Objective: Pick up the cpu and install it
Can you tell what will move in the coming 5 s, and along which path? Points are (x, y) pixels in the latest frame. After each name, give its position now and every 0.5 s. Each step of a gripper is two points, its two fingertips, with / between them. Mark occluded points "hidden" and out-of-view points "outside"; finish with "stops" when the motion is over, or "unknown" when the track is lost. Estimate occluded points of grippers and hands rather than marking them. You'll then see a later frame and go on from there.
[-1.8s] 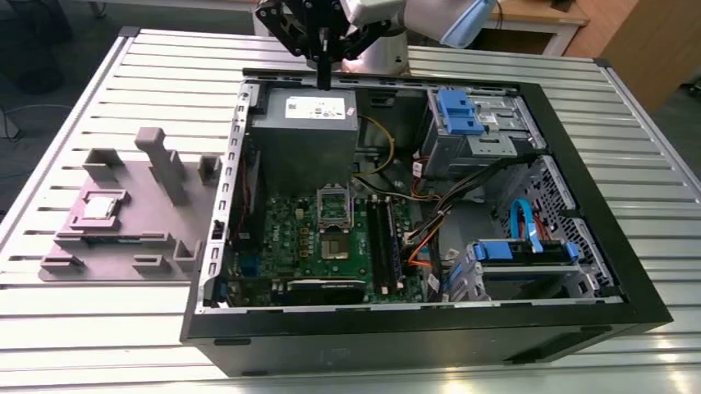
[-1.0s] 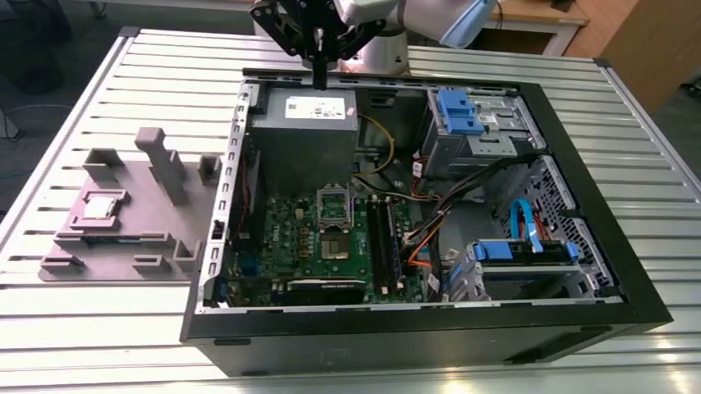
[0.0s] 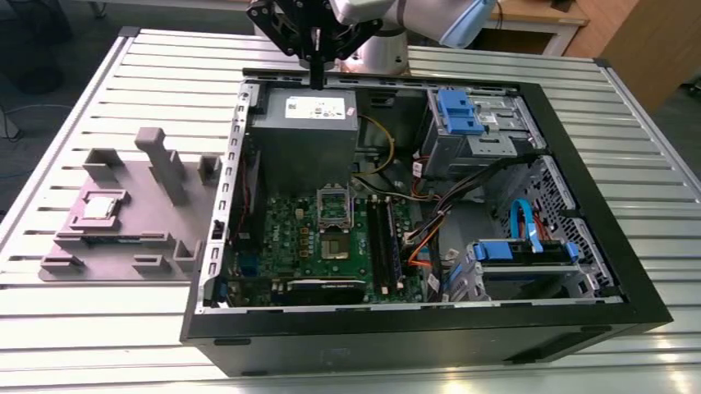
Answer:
gripper: (319, 90)/(318, 90) (316, 90)/(316, 90) (313, 90)/(313, 90) (308, 90)/(308, 90) (303, 90)/(302, 90) (298, 90)/(297, 90) (296, 90)/(295, 90) (295, 90)/(294, 90) stops

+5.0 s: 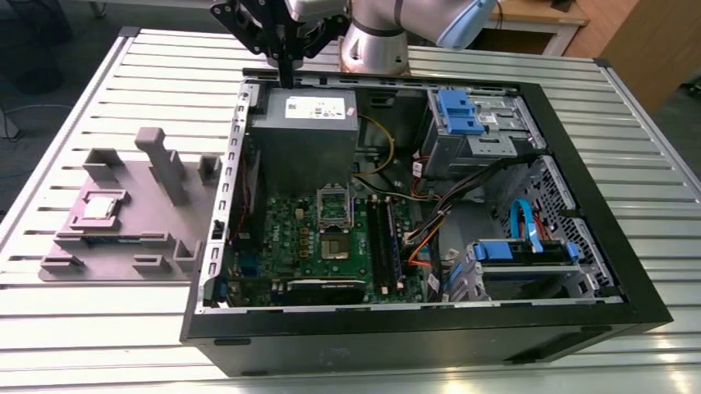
gripper: (290, 90)/(290, 90) (289, 90)/(289, 90) (288, 90)/(287, 90) (284, 90)/(283, 89) (280, 89)/(279, 89) (276, 89)/(276, 89) (273, 89)/(272, 89) (268, 89)/(267, 89) stops

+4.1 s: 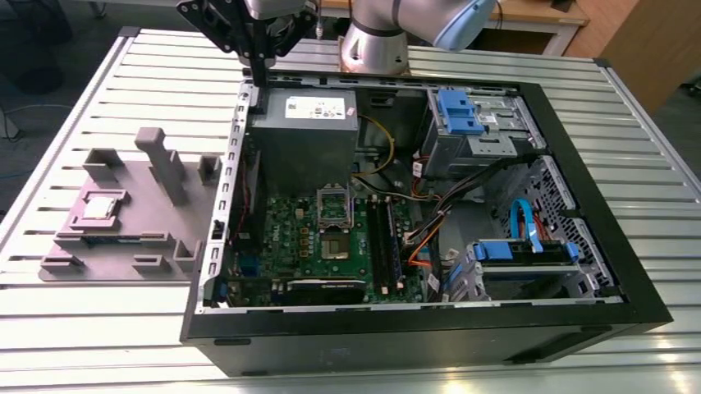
gripper: (264, 89)/(263, 89) (263, 89)/(263, 89) (262, 89)/(261, 89) (259, 89)/(258, 89) (254, 89)/(254, 89) (249, 89)/(248, 89) (243, 89)/(242, 89) (237, 89)/(236, 89) (235, 89)/(234, 89) stops

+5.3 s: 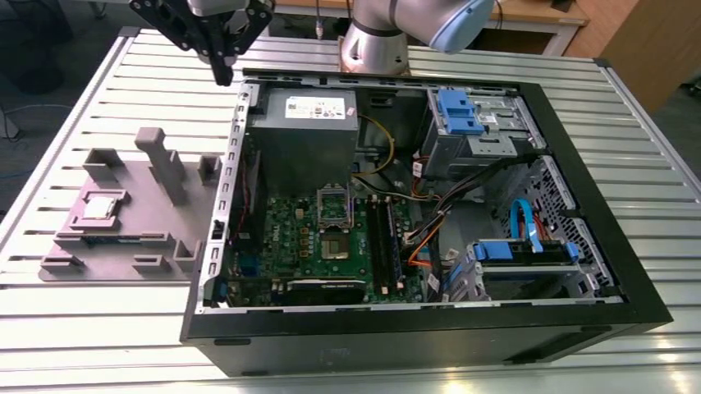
gripper: (228, 88)/(227, 88) (223, 88)/(222, 88) (217, 88)/(216, 88) (211, 88)/(210, 88) (206, 88)/(205, 88) (200, 88)/(200, 88) (197, 88)/(196, 88) stops

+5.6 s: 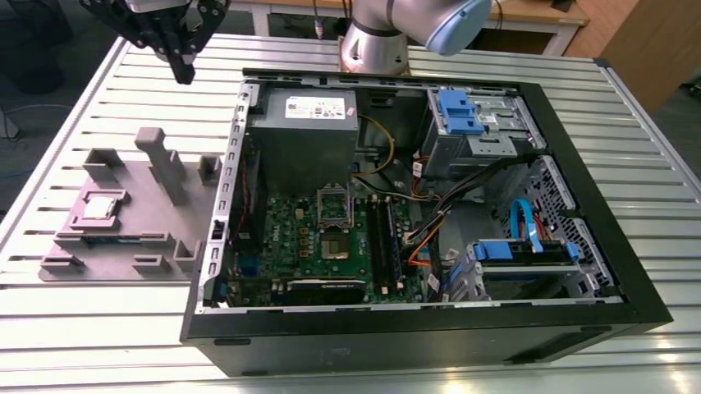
gripper: (189, 88)/(189, 88) (182, 88)/(181, 88) (173, 87)/(173, 87) (165, 87)/(164, 87) (154, 88)/(154, 88) (145, 90)/(145, 90) (137, 93)/(137, 93) (130, 94)/(130, 94) stops

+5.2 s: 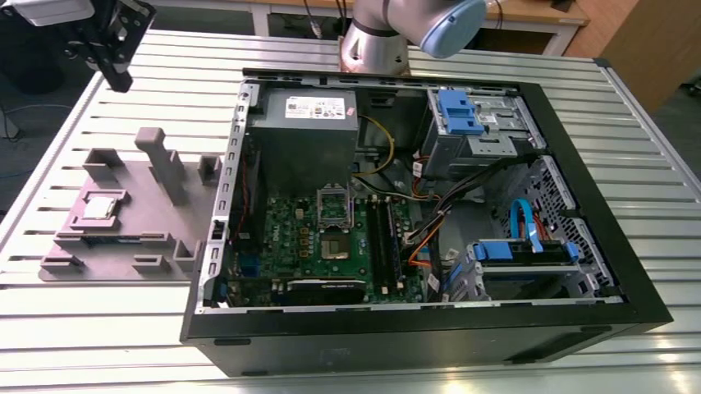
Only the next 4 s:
gripper: (127, 97)/(126, 97) (122, 100)/(122, 100) (117, 103)/(116, 103) (111, 104)/(111, 104) (105, 108)/(105, 108) (101, 113)/(100, 113) (97, 117)/(97, 117) (95, 120)/(95, 120) (93, 124)/(93, 124)

